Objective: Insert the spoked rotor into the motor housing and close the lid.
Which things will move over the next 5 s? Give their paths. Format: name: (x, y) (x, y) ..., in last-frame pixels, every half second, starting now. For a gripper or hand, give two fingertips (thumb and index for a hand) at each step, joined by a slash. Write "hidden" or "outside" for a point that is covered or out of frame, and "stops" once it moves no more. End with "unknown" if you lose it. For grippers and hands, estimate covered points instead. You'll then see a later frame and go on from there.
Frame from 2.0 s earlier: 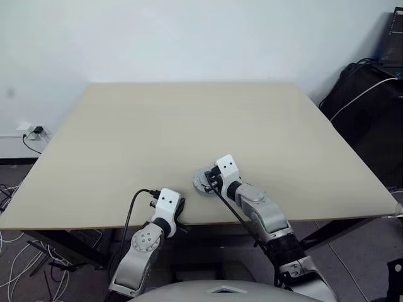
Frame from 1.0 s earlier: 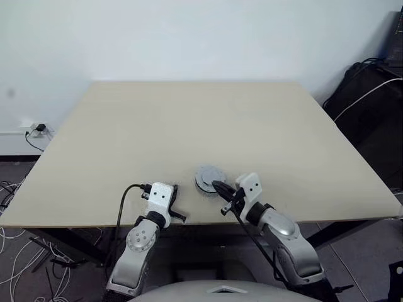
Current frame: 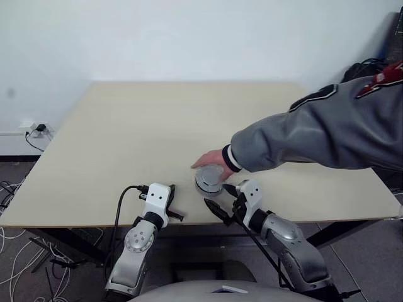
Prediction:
gray round motor lid: (210, 176) (226, 172) (227, 169) (224, 166) (224, 167) (224, 167) (212, 172) (210, 175) (209, 176) stops
right gripper: (204, 199)/(222, 185) (205, 199)/(223, 184) (205, 199)/(224, 186) (214, 191)/(231, 181) (222, 178)/(238, 173) (230, 165)/(246, 165) (215, 164)/(232, 162) (210, 171)/(226, 163) (205, 178)/(221, 165) (202, 183)/(217, 167) (200, 182)/(214, 168)
human hand: (220, 180)/(191, 167) (229, 170)/(222, 164) (238, 166)/(222, 160) outside outside outside outside outside outside outside outside

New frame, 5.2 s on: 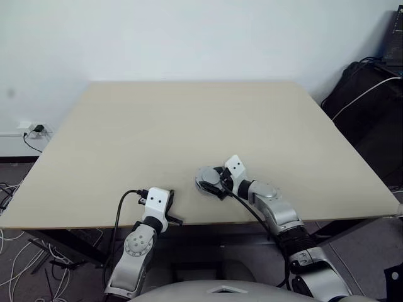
left gripper: (171, 190)/(174, 190) (171, 189)/(174, 189) (171, 189)/(174, 189) (171, 189)/(174, 189) (171, 189)/(174, 189) (171, 190)/(174, 190) (170, 185)/(173, 185) (173, 171)/(176, 171) (188, 164)/(190, 165) (201, 169)/(202, 171) (202, 173)/(204, 175)

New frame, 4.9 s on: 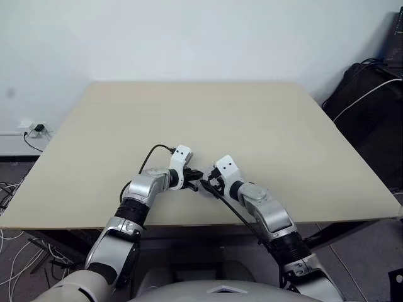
gray round motor lid: (211, 179) (212, 181) (213, 181) (212, 181) (210, 181) (208, 181) (206, 181) (206, 181) (205, 170) (200, 162) (195, 165)
gray round motor housing: (211, 182) (212, 184) (213, 184) (212, 184) (210, 184) (208, 184) (206, 184) (206, 184) (205, 174) (200, 166) (195, 169)
left gripper: (201, 172)/(203, 174) (203, 174)/(204, 176) (203, 174)/(204, 176) (203, 174)/(204, 176) (201, 174)/(202, 176) (199, 173)/(200, 175) (197, 172)/(198, 174) (196, 172)/(197, 174) (179, 178)/(181, 179) (172, 184)/(174, 185) (181, 186)/(182, 190)
right gripper: (200, 180)/(214, 169) (205, 187)/(223, 176) (212, 184)/(224, 179) (216, 179)/(221, 179) (214, 178)/(217, 183) (210, 179)/(215, 188) (210, 183)/(214, 191) (210, 184)/(214, 191) (211, 175)/(213, 184) (208, 168)/(210, 179) (203, 171)/(206, 181)

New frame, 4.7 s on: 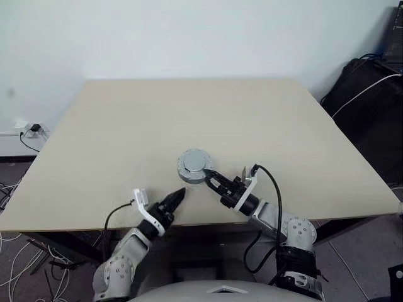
gray round motor lid: (195, 164) (196, 166) (187, 178) (184, 186) (184, 187) (184, 187) (177, 179) (169, 166) (162, 154) (157, 147) (155, 151)
gray round motor housing: (195, 167) (196, 170) (187, 181) (184, 189) (184, 190) (184, 190) (177, 181) (169, 169) (162, 156) (157, 150) (155, 153)
left gripper: (184, 187)/(186, 189) (178, 186)/(179, 190) (176, 184)/(179, 195) (179, 182)/(180, 198) (181, 184)/(180, 198) (181, 184)/(180, 198) (173, 176)/(173, 188) (166, 163)/(167, 174) (160, 150)/(160, 159) (153, 145)/(155, 154) (144, 163)/(154, 168)
right gripper: (203, 169)/(205, 180) (204, 172)/(207, 182) (196, 182)/(200, 192) (194, 190)/(198, 199) (195, 191)/(199, 199) (195, 186)/(200, 198) (201, 184)/(205, 194) (203, 182)/(212, 187) (205, 180)/(219, 180) (207, 178)/(224, 176) (211, 178)/(230, 176)

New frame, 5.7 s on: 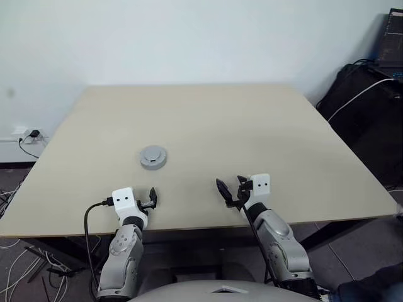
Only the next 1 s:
left gripper: (130, 189)/(153, 187) (128, 179)/(154, 177) (128, 175)/(156, 174)
right gripper: (217, 178)/(237, 176) (235, 171)/(260, 171) (247, 167)/(275, 169)

